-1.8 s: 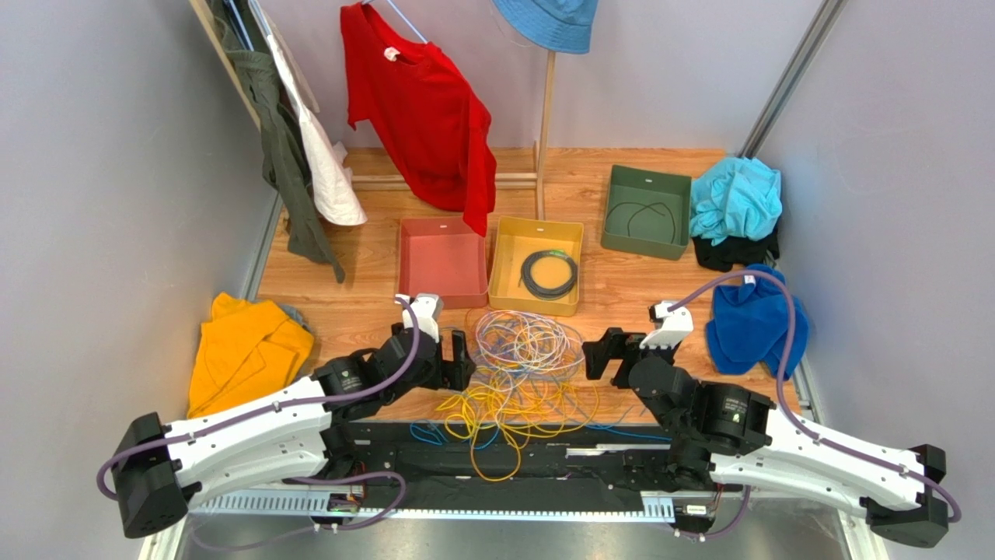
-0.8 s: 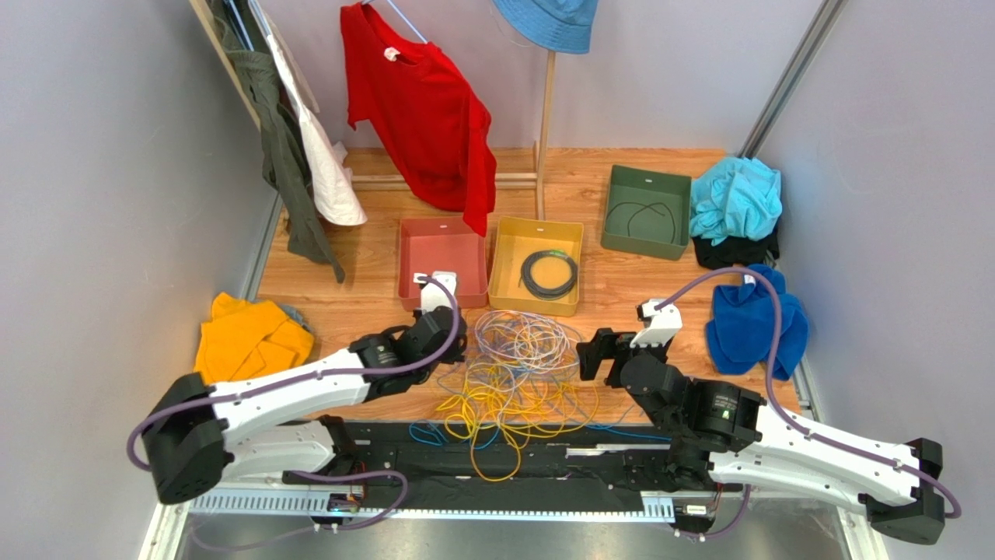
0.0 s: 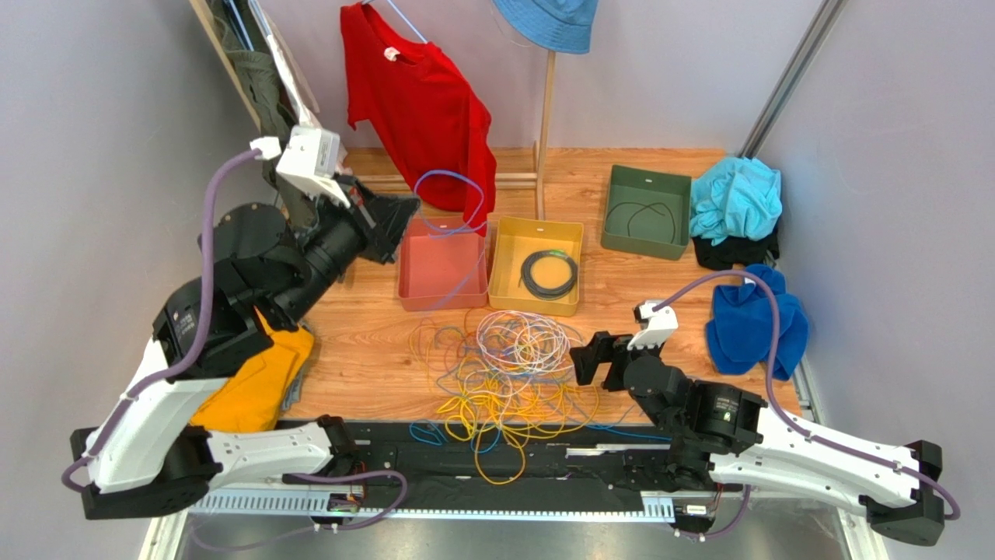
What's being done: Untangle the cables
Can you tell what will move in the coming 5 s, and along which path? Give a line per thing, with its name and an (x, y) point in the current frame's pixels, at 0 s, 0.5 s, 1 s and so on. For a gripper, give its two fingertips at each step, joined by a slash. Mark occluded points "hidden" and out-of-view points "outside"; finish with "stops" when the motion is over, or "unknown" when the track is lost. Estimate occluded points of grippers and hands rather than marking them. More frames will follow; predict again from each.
short blue cable: (451, 246) (469, 216) (459, 224) (449, 240) (452, 264) stops
white cable: (524, 348) (524, 348) (524, 348) (524, 348) (524, 348) (524, 348) (525, 349) (516, 346) (539, 308) (535, 329) (524, 347)
thin pink cable: (516, 342) (516, 342) (516, 342) (516, 342) (516, 342) (516, 342) (517, 343) (505, 337) (530, 293) (521, 316) (510, 335)
long blue cable: (538, 389) (538, 389) (538, 389) (538, 389) (538, 389) (538, 389) (538, 389) (533, 378) (552, 334) (545, 345) (535, 359)
robot's left gripper: (420, 197)/(420, 197) (428, 162)/(428, 162) (420, 181)/(420, 181) (414, 167)/(414, 167) (416, 255)/(439, 251) (411, 278)/(450, 270) (403, 322)/(438, 314) (399, 325)/(431, 318) (413, 306)/(440, 305) (435, 313)/(456, 321) (466, 314)/(483, 327)
robot's right gripper: (573, 351)/(613, 347) (569, 353)/(608, 349) (582, 353)/(619, 349) (584, 353)/(622, 348) (587, 353)/(625, 349) (548, 370)/(589, 358) (498, 373)/(535, 356) (515, 354)/(515, 354) (575, 271)/(575, 271) (539, 332)/(539, 332) (532, 338)/(532, 338)

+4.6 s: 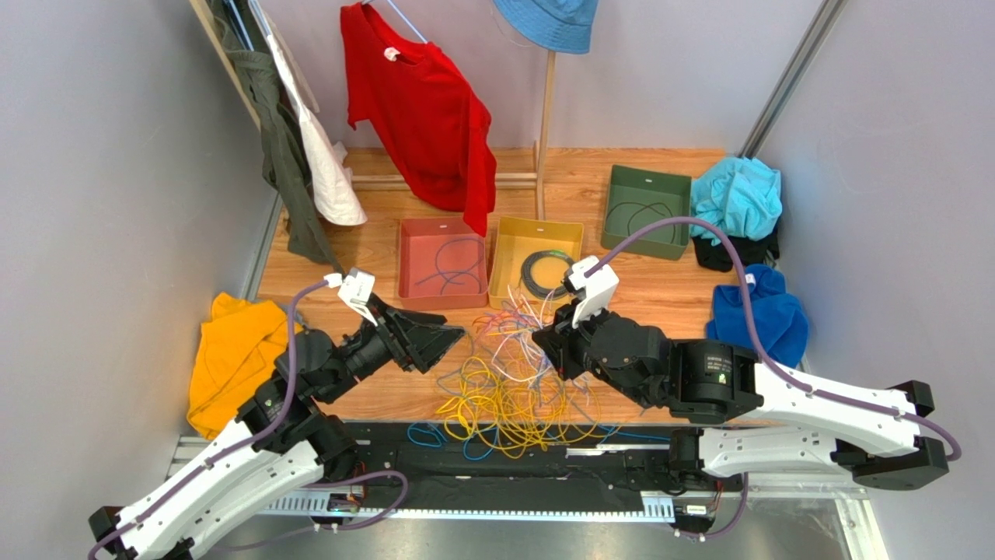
white cable: (529, 342) (522, 348) (530, 351) (536, 351) (541, 351) (538, 355) (528, 357) (522, 359) (523, 361) (525, 363) (530, 363)
thin pink cable: (513, 330) (508, 337) (512, 336) (509, 343) (507, 350) stops
robot's left gripper: (445, 317)/(464, 327) (469, 314)/(487, 326) (479, 315)/(479, 315) (432, 325)/(432, 325) (423, 364)/(423, 364) (408, 366)/(443, 364) (459, 341)/(478, 351) (485, 330)/(504, 342) (494, 332)/(494, 332) (500, 339)/(500, 339) (468, 346)/(468, 346)
robot's right gripper: (537, 333)/(537, 333) (530, 341)/(530, 341) (541, 342)/(541, 342) (547, 340)/(547, 340) (559, 335)/(559, 335) (548, 342)/(548, 342) (537, 345)/(537, 345) (527, 351)/(527, 351) (532, 352)/(532, 352) stops

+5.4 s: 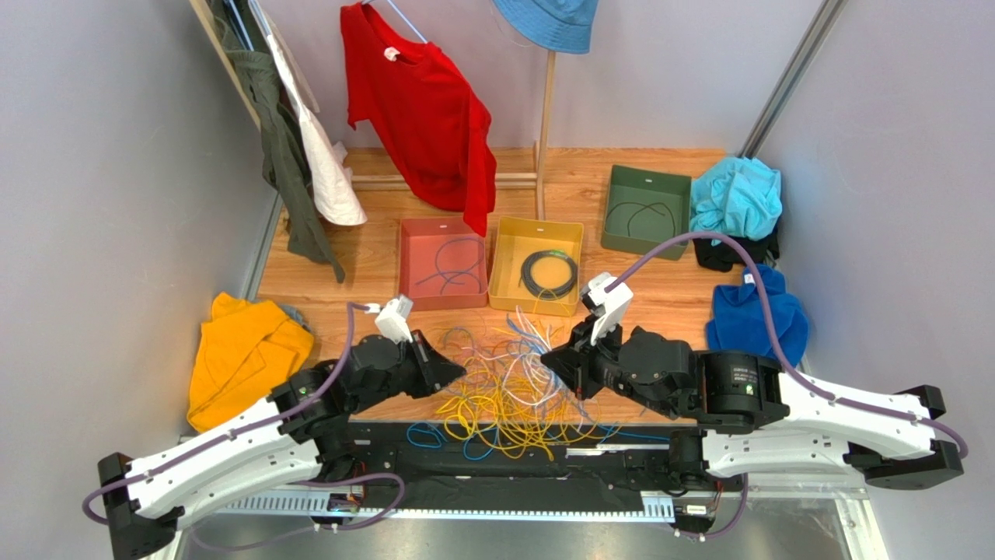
white cable: (535, 364) (564, 347) (565, 381) (568, 402) stops
thin pink cable: (507, 359) (513, 364) (496, 361) (453, 294) (420, 206) (426, 215) (428, 218) (439, 241) (508, 237) (600, 185) (631, 168)
long blue cable: (544, 370) (573, 359) (565, 404) (552, 437) stops
robot's left gripper: (461, 369)/(461, 369) (457, 387)/(457, 387) (416, 334)/(416, 334) (417, 262)/(417, 262) (393, 162)/(393, 162) (413, 173)/(413, 173) (416, 177)/(416, 177) (407, 193)/(407, 193) (423, 302)/(448, 309) (425, 336)/(458, 342) (437, 364)/(466, 367)
robot's right gripper: (546, 354)/(546, 354) (579, 335)/(579, 335) (549, 360)/(583, 342) (539, 348)/(570, 330) (524, 355)/(552, 334) (484, 364)/(511, 338) (465, 374)/(487, 349) (460, 362)/(460, 362) (523, 226)/(523, 226) (611, 101)/(611, 101) (671, 72)/(671, 72)

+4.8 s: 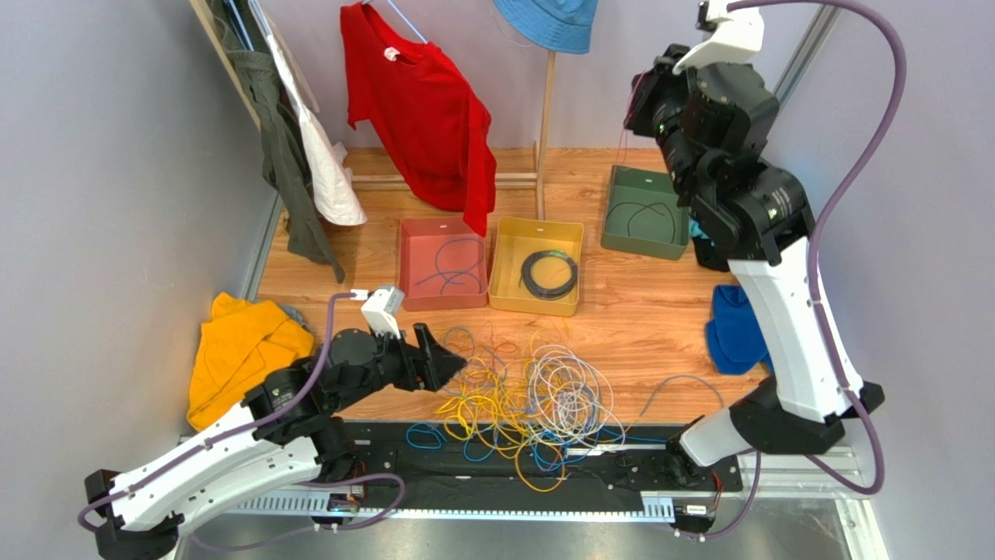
thin pink cable: (625, 156) (639, 183) (657, 159) (689, 137) (713, 78) (693, 103) (703, 95) (674, 134) (644, 183) (641, 207) (642, 214)
robot's left gripper: (434, 355)/(464, 359) (444, 358)/(471, 364) (453, 357)/(477, 364) (452, 369)/(476, 376) (455, 371)/(477, 378) (451, 376)/(473, 383) (458, 383)/(482, 389) (466, 383)/(491, 388) (466, 385)/(490, 389) (464, 386)/(488, 390) (457, 377)/(481, 382)
robot's right gripper: (642, 78)/(642, 78) (650, 125)/(650, 125) (693, 62)/(693, 62) outside outside outside outside (718, 39)/(718, 39) (676, 109)/(676, 109) (651, 154)/(672, 167) (649, 152)/(681, 171)

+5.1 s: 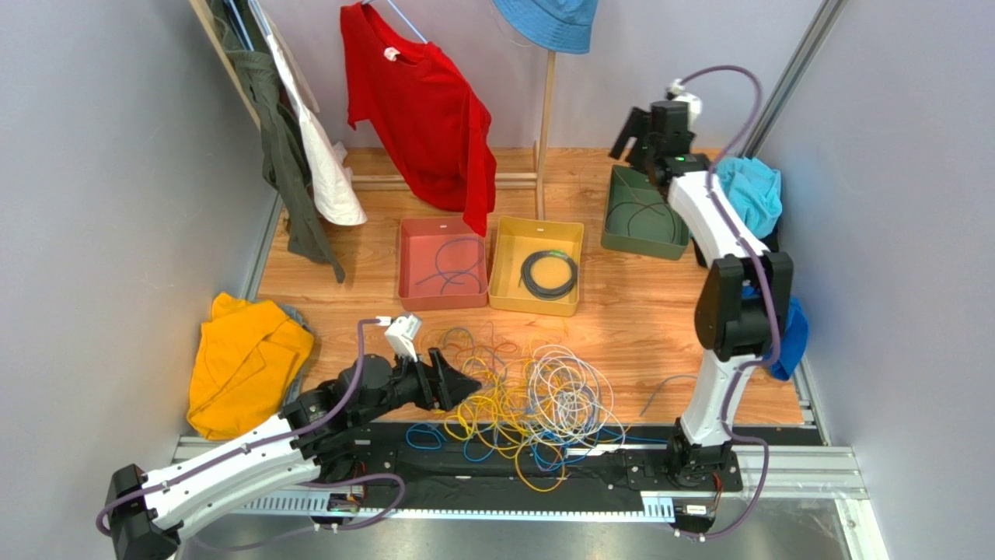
long blue cable: (552, 437) (552, 437) (552, 437) (552, 437) (552, 437) (552, 437) (552, 437) (552, 437) (552, 437) (553, 439) (540, 402)
robot's left gripper: (456, 378)/(479, 382) (454, 382)/(479, 386) (456, 381)/(481, 385) (454, 379)/(478, 383) (454, 381)/(478, 385) (453, 380)/(478, 384) (447, 377)/(472, 381) (446, 375)/(471, 379) (468, 351)/(501, 361) (515, 391)/(537, 403) (523, 370)/(523, 370)
robot's right gripper: (621, 147)/(654, 162) (562, 190)/(595, 191) (591, 196)/(591, 196) (637, 166)/(637, 166) (652, 199)/(652, 199) (639, 196)/(669, 206) (655, 184)/(668, 190) (619, 194)/(621, 195) (578, 247)/(593, 251) (586, 303)/(601, 305) (594, 315)/(607, 317)

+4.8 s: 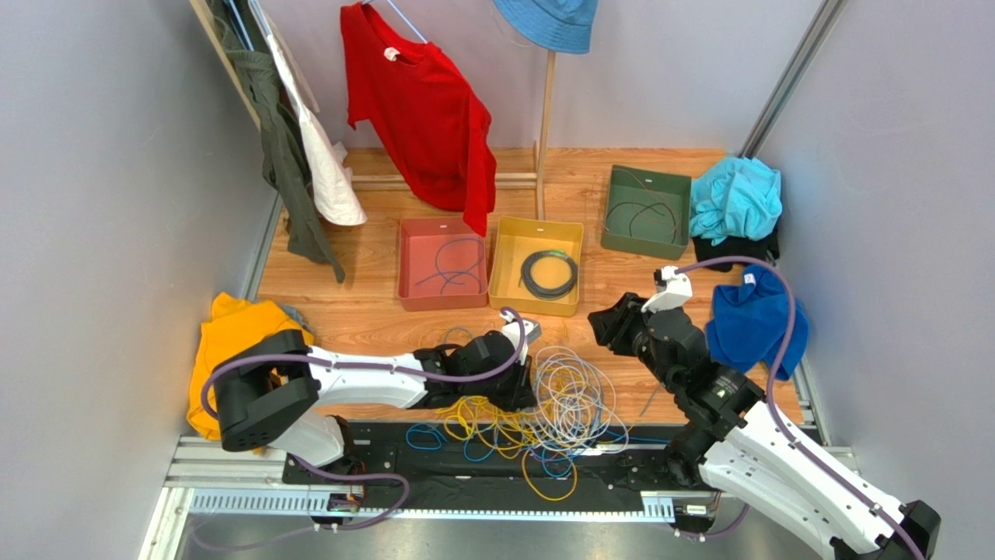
white cable: (569, 398) (532, 377) (511, 376) (497, 376) (495, 376) (500, 375) (502, 372) (502, 374) (502, 375) (503, 376) (510, 378)
long blue cable: (555, 440) (521, 355) (497, 304) (481, 272) (476, 276) (506, 269) (510, 299) (502, 338) (503, 350) stops
robot's left gripper: (536, 402)/(536, 402) (470, 280)/(470, 280) (455, 204)/(455, 204) (420, 188)/(420, 188) (425, 194)/(425, 194) (407, 248)/(407, 248) (438, 287)/(438, 287) (477, 296)/(491, 312) (451, 296)/(475, 319) (430, 314)/(456, 340) (486, 317)/(507, 356)
robot's right gripper: (591, 315)/(605, 317) (581, 325)/(594, 324) (544, 355)/(559, 343) (530, 359)/(561, 338) (513, 331)/(541, 317) (551, 220)/(551, 220) (568, 172)/(568, 172) (492, 251)/(492, 251) (486, 259)/(486, 259) (491, 255)/(491, 255) (476, 263)/(476, 263)

